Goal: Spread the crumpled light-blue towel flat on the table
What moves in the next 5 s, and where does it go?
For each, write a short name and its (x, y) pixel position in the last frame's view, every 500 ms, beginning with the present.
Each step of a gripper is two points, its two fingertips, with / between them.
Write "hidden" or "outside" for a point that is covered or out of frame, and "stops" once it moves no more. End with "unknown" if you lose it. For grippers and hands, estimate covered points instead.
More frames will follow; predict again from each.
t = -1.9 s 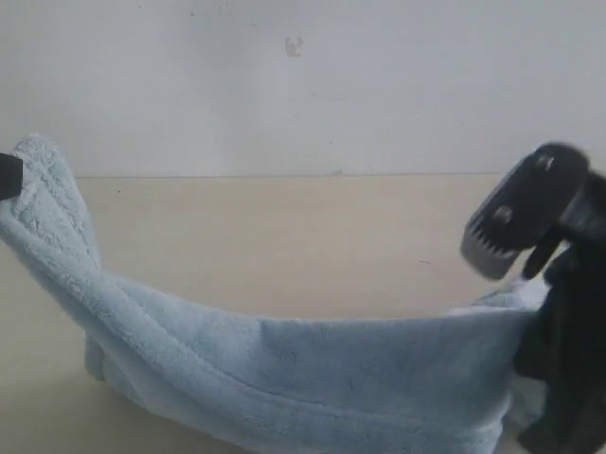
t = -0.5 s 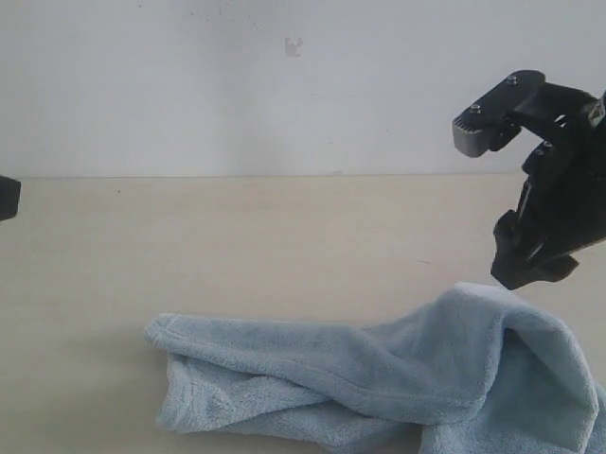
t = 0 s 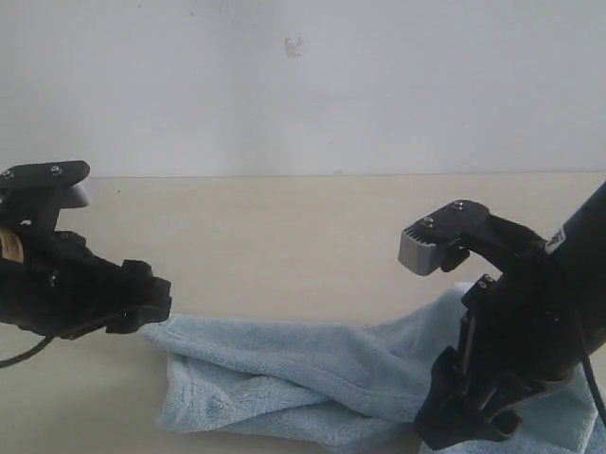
light-blue towel: (402, 376) (402, 376) (402, 376) (402, 376) (402, 376) (385, 369) (311, 336) (294, 331) (288, 329) (292, 330) (286, 339)
left gripper: (169, 301)/(163, 316) (185, 289)/(182, 322) (187, 295)/(183, 333) (192, 284)/(188, 323) (200, 280)/(191, 322) (188, 247)/(177, 292) (136, 123)/(140, 166) (103, 119)/(111, 164) (89, 119)/(101, 166) (85, 121)/(98, 166) (41, 118)/(55, 156)
right gripper: (424, 439)/(507, 432) (423, 441)/(507, 434) (420, 443)/(507, 436) (416, 443)/(502, 435) (414, 445)/(502, 439) (422, 452)/(508, 452) (452, 452)/(509, 452) (447, 452)/(497, 452) (454, 452)/(495, 452) (521, 428)/(541, 429) (604, 388)/(604, 393)

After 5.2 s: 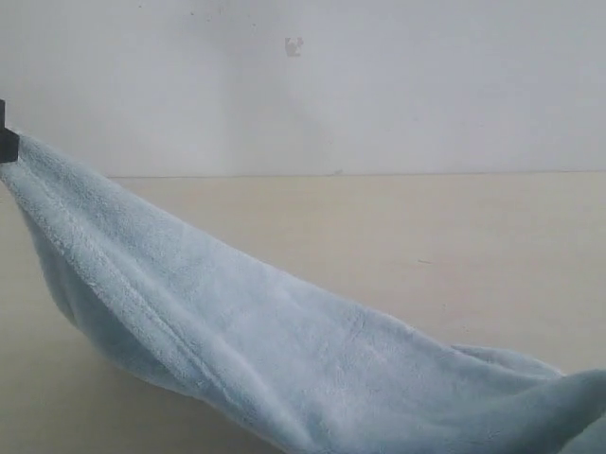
light-blue towel: (273, 346) (273, 346) (273, 346) (273, 346) (273, 346) (273, 346) (273, 346) (274, 348) (292, 367) (314, 406) (309, 411)
right gripper: outside (557, 393)/(598, 393) (604, 364)/(604, 369) (604, 400)/(604, 408) (604, 436)/(604, 446) (595, 443)/(604, 452) (585, 439)/(604, 452) (580, 437)/(604, 452) outside outside outside

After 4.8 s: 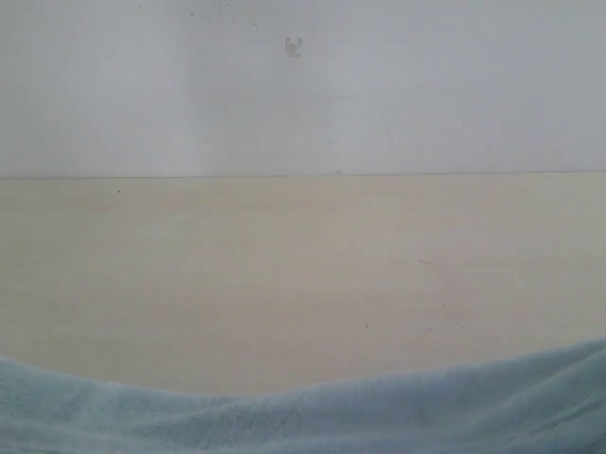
light-blue towel: (312, 431) (303, 381) (295, 340) (295, 340) (295, 340) (295, 340) (295, 340) (295, 351) (298, 359) stops
left gripper: outside outside (34, 189)/(8, 225) (27, 267)/(1, 298) (50, 324)/(9, 353) (59, 356)/(9, 381) (54, 371)/(3, 393) (21, 394)/(0, 414) outside (35, 339)/(0, 361) (47, 331)/(2, 354)
right gripper: outside outside (491, 162)/(534, 172) (514, 203)/(535, 240) (492, 261)/(516, 290) (486, 298)/(516, 320) (495, 319)/(533, 340) (511, 347)/(560, 368) (548, 345)/(593, 365) (537, 288)/(580, 308) (434, 240)/(469, 259)

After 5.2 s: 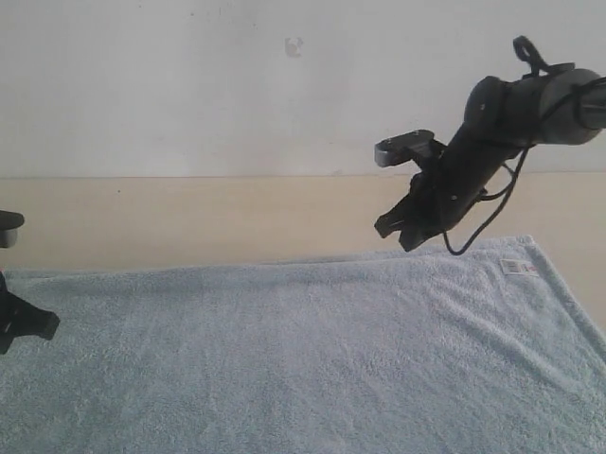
light-blue towel: (299, 359) (300, 357) (301, 352) stops
left gripper: (55, 326)/(4, 350) (58, 323)/(7, 348) (61, 307)/(13, 331) (61, 269)/(21, 292) (62, 233)/(23, 258) (78, 247)/(32, 272) (75, 241)/(27, 262) (72, 234)/(22, 253) (54, 182)/(7, 198) (65, 197)/(16, 227) (78, 231)/(31, 266)
right gripper: (379, 229)/(406, 247) (359, 239)/(387, 254) (359, 230)/(387, 244) (371, 219)/(399, 235) (398, 227)/(429, 241) (418, 286)/(453, 296) (418, 287)/(453, 298) (418, 287)/(453, 300) (452, 226)/(489, 241) (486, 207)/(520, 225) (484, 225)/(519, 240)

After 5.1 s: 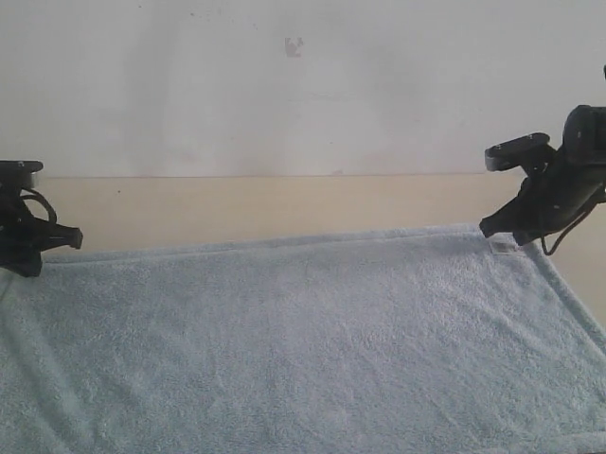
left gripper: (80, 238)/(34, 274) (89, 234)/(44, 267) (97, 230)/(54, 259) (105, 224)/(64, 250) (109, 207)/(71, 231) (111, 198)/(75, 221) (110, 200)/(74, 223) outside outside outside outside
right gripper: (484, 229)/(519, 243) (492, 231)/(528, 247) (501, 232)/(536, 252) (499, 232)/(534, 252) (455, 222)/(485, 237) (425, 220)/(453, 231) (417, 230)/(445, 239) (429, 225)/(465, 236) (455, 210)/(504, 225) (471, 201)/(526, 219) outside

